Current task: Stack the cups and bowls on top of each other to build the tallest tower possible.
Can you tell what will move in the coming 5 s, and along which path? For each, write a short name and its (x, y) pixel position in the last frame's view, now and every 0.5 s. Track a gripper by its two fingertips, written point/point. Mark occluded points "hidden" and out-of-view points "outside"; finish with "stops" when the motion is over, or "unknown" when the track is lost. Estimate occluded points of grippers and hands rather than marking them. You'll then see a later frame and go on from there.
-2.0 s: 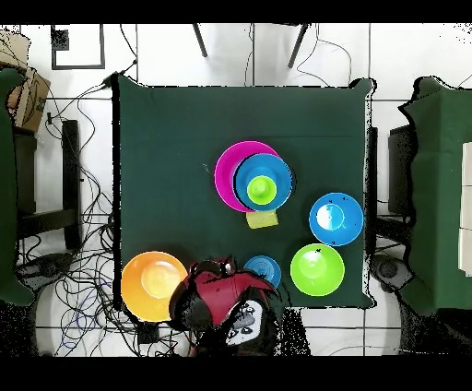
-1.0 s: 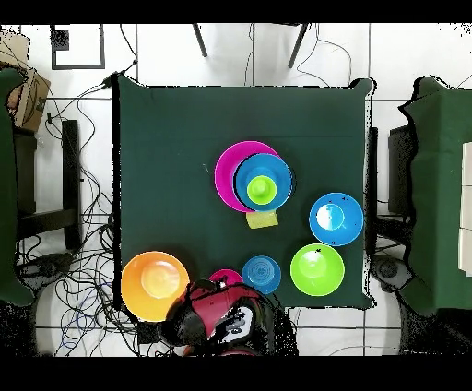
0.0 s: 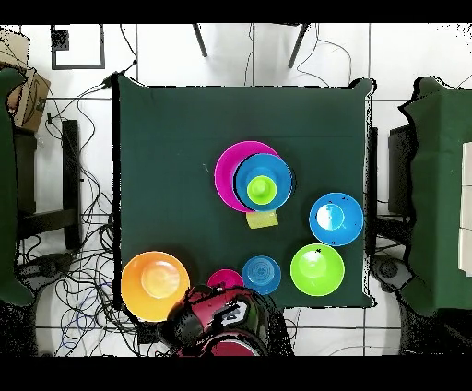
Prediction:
small pink cup: (226, 287) (226, 287) (226, 287) (226, 287) (226, 287) (226, 287) (226, 287) (230, 285) (233, 281) (233, 274) (229, 268)
gripper: (208, 285)/(221, 283) (206, 288)/(219, 286) (208, 292)/(221, 290) (207, 293)/(220, 291) (207, 294)/(220, 292) (210, 297)/(223, 295) (210, 294)/(222, 292) (216, 287)/(216, 287) (218, 284)/(218, 284) (216, 275)/(216, 275) (211, 267)/(211, 267)

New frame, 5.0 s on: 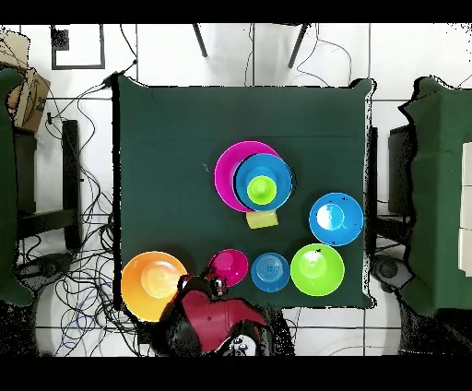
small pink cup: (229, 268) (224, 270) (231, 263) (238, 239) (257, 227) (271, 221) (270, 217) (266, 215) (268, 210) (266, 208) (269, 205)
gripper: (211, 267)/(211, 267) (205, 270)/(205, 270) (211, 263)/(211, 263) (215, 237)/(215, 237) (235, 225)/(235, 225) (257, 218)/(257, 218) (255, 214)/(255, 214) (250, 215)/(250, 215) (251, 209)/(251, 209) stops

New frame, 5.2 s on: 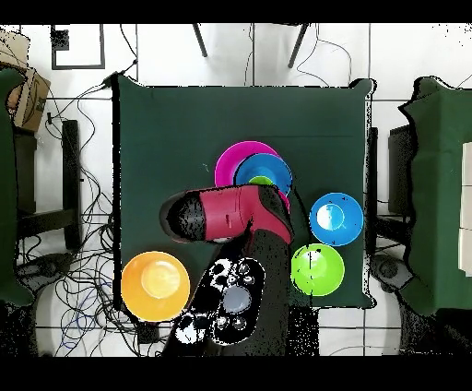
small pink cup: (270, 204) hidden hidden hidden hidden hidden (265, 189) stops
gripper: (254, 206)/(254, 206) (253, 204)/(253, 204) (252, 202)/(252, 202) (252, 201)/(252, 201) (252, 199)/(252, 199) (252, 192)/(252, 192) stops

